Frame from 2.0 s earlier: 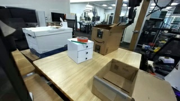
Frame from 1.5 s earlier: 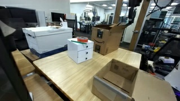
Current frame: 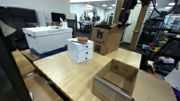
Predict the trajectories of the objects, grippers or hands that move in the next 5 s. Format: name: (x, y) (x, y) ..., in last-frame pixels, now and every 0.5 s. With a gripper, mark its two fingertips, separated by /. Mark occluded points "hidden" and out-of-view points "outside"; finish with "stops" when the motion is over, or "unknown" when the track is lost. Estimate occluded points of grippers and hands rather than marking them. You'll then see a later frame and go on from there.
gripper: (123, 27)/(119, 28) (117, 34)/(113, 36) (117, 34)/(113, 36) (117, 36)/(113, 39) (113, 41)/(108, 44) (110, 44)/(105, 47) (110, 44)/(105, 47) (110, 44)/(105, 47) (108, 47)/(102, 51) (101, 50)/(93, 53) (94, 53)/(86, 56)

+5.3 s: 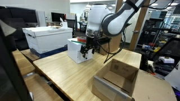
green pen: (79, 42) (78, 42) (77, 50) (75, 62) (74, 65) stops
gripper: (92, 54)/(84, 57) (93, 55)/(85, 58) (92, 57)/(84, 60) (92, 57)/(84, 59) (92, 57)/(84, 60) (93, 57)/(84, 60) (92, 57)/(84, 60) (91, 58)/(83, 61) (88, 59)/(84, 61) (87, 60)/(85, 61) (87, 60)/(86, 61)

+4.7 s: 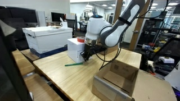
red tape roll: (82, 40) (83, 40) (85, 41) (85, 41) (86, 41) (87, 41) (87, 41) (87, 41) (86, 41) (86, 41) (84, 40)
small white drawer cabinet: (80, 50) (81, 51) (82, 52) (83, 52) (83, 52) (84, 52) (84, 52) (84, 52) (84, 52) (83, 52) (82, 51)
white drawer with black knob: (80, 56) (81, 56) (83, 58) (85, 59) (87, 60) (87, 60) (87, 60) (87, 60) (87, 60) (85, 59) (83, 57)
white drawer with black knob: (81, 44) (81, 45) (82, 46) (83, 46) (84, 46) (84, 46) (84, 46) (84, 46) (84, 46) (83, 46) (82, 45)
gripper: (87, 60)/(85, 61) (88, 60)/(86, 61) (91, 62)/(90, 63) (95, 63)/(93, 64) (96, 64)/(95, 65) (99, 64)/(97, 66) (101, 59)/(95, 64) (100, 57)/(94, 62) (98, 59)/(95, 62) (93, 61)/(93, 61) (91, 60)/(90, 60)

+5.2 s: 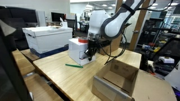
red tape roll: (84, 40) (84, 40) (84, 40) (84, 40) (84, 40) (83, 40) (84, 40) (84, 40) (85, 40) (86, 40) (88, 41)
small white drawer cabinet: (82, 51) (82, 51) (82, 51) (82, 51) (82, 51) (81, 51) (82, 51) (82, 51) (83, 51) (84, 51) (86, 52)
white drawer with black knob: (82, 45) (82, 45) (82, 45) (82, 45) (82, 45) (82, 45) (82, 45) (83, 45) (83, 45) (85, 46) (90, 47)
gripper: (90, 60)/(90, 60) (90, 58)/(89, 58) (90, 58)/(88, 58) (91, 51)/(87, 54) (92, 47)/(85, 50) (91, 48)/(87, 50) (90, 48)/(88, 49) (92, 49)/(90, 50) (92, 49)/(91, 50) (95, 50)/(93, 51) (99, 51)/(98, 52)

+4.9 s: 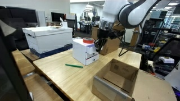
white drawer with black knob: (89, 47) (93, 48) (95, 49) stops
gripper: (99, 51)/(97, 52) (104, 53)/(102, 54) (105, 54)/(104, 54) (107, 54)/(104, 55) (109, 48)/(103, 50) (107, 43)/(100, 45) (99, 41)/(92, 43) (92, 39)/(85, 41) (88, 38)/(82, 41) (86, 39)/(80, 41) (84, 41)/(81, 43)

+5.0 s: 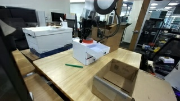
red tape roll: (88, 41) (86, 40) (87, 40) (88, 38) (92, 39) (97, 42) (99, 43) (101, 45) (102, 46) stops
gripper: (84, 41)/(81, 43) (82, 42)/(82, 42) (83, 42)/(82, 42) (84, 41)/(84, 41) (89, 41)/(88, 42) (95, 45)/(94, 45) (97, 46)/(96, 46) (99, 47)/(98, 48) (99, 48)/(98, 49) stops

